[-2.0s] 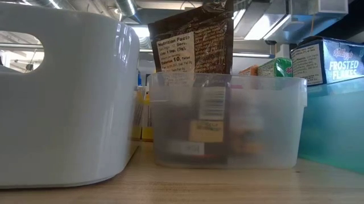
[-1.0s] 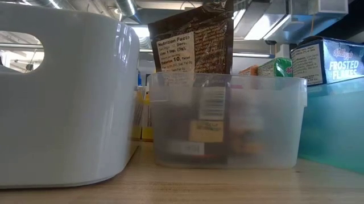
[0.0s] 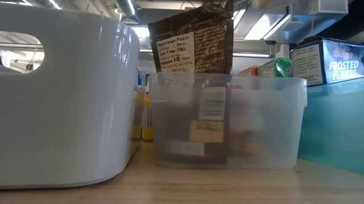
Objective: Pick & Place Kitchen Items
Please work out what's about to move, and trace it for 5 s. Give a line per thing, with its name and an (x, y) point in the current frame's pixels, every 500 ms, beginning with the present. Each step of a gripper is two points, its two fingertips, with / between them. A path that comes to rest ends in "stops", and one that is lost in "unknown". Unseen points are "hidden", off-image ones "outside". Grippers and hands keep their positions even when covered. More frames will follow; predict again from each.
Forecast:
yellow Corn Pops cereal box: (268, 1) hidden hidden hidden hidden (359, 28) (357, 38) (357, 41) (355, 46) (353, 50) (352, 57)
blue Frosted Flakes box: (332, 91) (332, 91) (332, 91) (332, 91) (332, 91) (332, 91) (330, 91) (329, 91) (327, 91) (327, 90) (324, 88)
robot's left gripper: outside outside (186, 0)/outside (185, 5)/outside stops
robot's right gripper: outside outside outside outside outside outside outside/(362, 43) outside/(363, 41) outside/(358, 38) outside/(348, 43) outside/(342, 47)

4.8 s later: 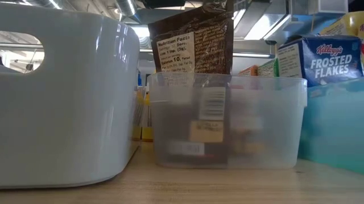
yellow Corn Pops cereal box: (353, 56) (351, 60) (351, 69) (349, 74) (354, 80) (356, 86) (358, 92) stops
blue Frosted Flakes box: (325, 88) (321, 87) (314, 86) (307, 86) (308, 87) stops
teal plastic bin: (336, 124) (334, 124) (332, 124) (328, 124) stops
robot's left gripper: (185, 4)/outside (186, 4)/outside (185, 4)/outside (185, 4)/outside (185, 6)/outside (184, 8)/(186, 1) (184, 10)/(184, 3) (180, 18)/(180, 11) (182, 20)/(180, 13) (182, 15)/outside (145, 19)/outside
robot's right gripper: outside/(346, 46) (362, 40)/(339, 49) (351, 55)/(331, 61) (344, 58)/(325, 64) (351, 58)/(322, 66) (354, 58)/(314, 67) (355, 45)/(314, 53) (355, 30)/(314, 39) (333, 32)/(303, 36) (334, 2)/(302, 13) outside/(304, 7)

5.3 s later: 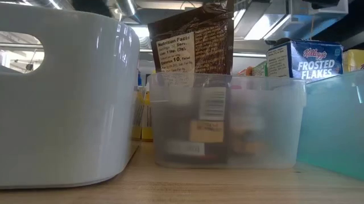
robot's left gripper: (113, 16)/outside (42, 42)/(43, 9) outside outside outside outside outside outside outside (180, 25)/(177, 18) (188, 40)/(185, 36)

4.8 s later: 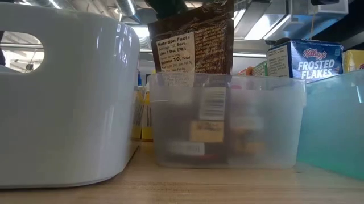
brown spice pouch: (192, 85) (192, 85) (192, 85) (192, 85) (192, 85) (192, 85) (196, 86) (200, 86) (202, 87) stops
dark green box: (171, 11) (178, 12) (184, 13) (185, 14) (185, 16) (185, 25) hidden hidden hidden hidden (195, 34)
robot's left gripper: (183, 34)/(180, 30) (191, 36)/(185, 30) (194, 37)/(188, 33) (198, 39)/(191, 35) (198, 41)/(191, 36) (195, 52)/(188, 48) (192, 71)/(184, 68) (195, 66)/(183, 63) (196, 67)/(181, 63) (198, 67)/(185, 65) (193, 68)/(180, 66)
robot's right gripper: outside outside/(303, 0) outside/(303, 3) (338, 5)/(303, 10) (340, 4)/(304, 11) (340, 6)/(305, 13) (343, 7)/(306, 14) (343, 7)/(306, 14) (343, 8)/(306, 15) (343, 8)/(306, 15) (343, 12)/(306, 18)

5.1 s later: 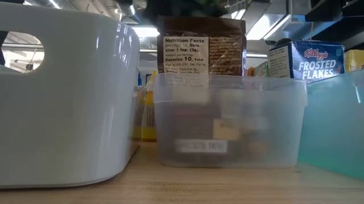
dark green box: (195, 34) (199, 14) (200, 15) (203, 13) (206, 6) (190, 8) (187, 19) (188, 27) hidden hidden hidden
robot's left gripper: (199, 56)/(187, 54) (211, 31)/(203, 29) (209, 40)/(206, 39) (209, 35)/(205, 33) (208, 1)/outside (190, 23)/(179, 17) (200, 38)/(191, 31) (196, 57)/(186, 52) (193, 79)/(181, 75) (200, 80)/(188, 77) (204, 80)/(194, 77)
robot's right gripper: (344, 13)/(307, 19) outside/(330, 31) outside/(339, 24) outside/(338, 20) outside/(336, 20) outside outside/(340, 5) outside/(342, 5) outside/(342, 7) stops

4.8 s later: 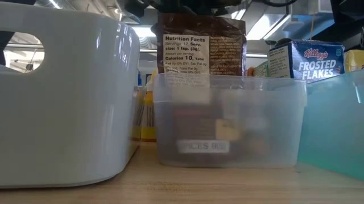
robot's left gripper: (203, 81)/(192, 77) (203, 78)/(190, 74) (203, 80)/(193, 75) (209, 78)/(201, 72) (208, 78)/(198, 75) (208, 82)/(198, 78) (205, 82)/(196, 78) (202, 82)/(193, 78) (203, 84)/(193, 78) (204, 82)/(190, 77) (211, 62)/(199, 57)
robot's right gripper: outside/(342, 8) outside/(342, 9) outside/(343, 11) outside/(343, 16) stops

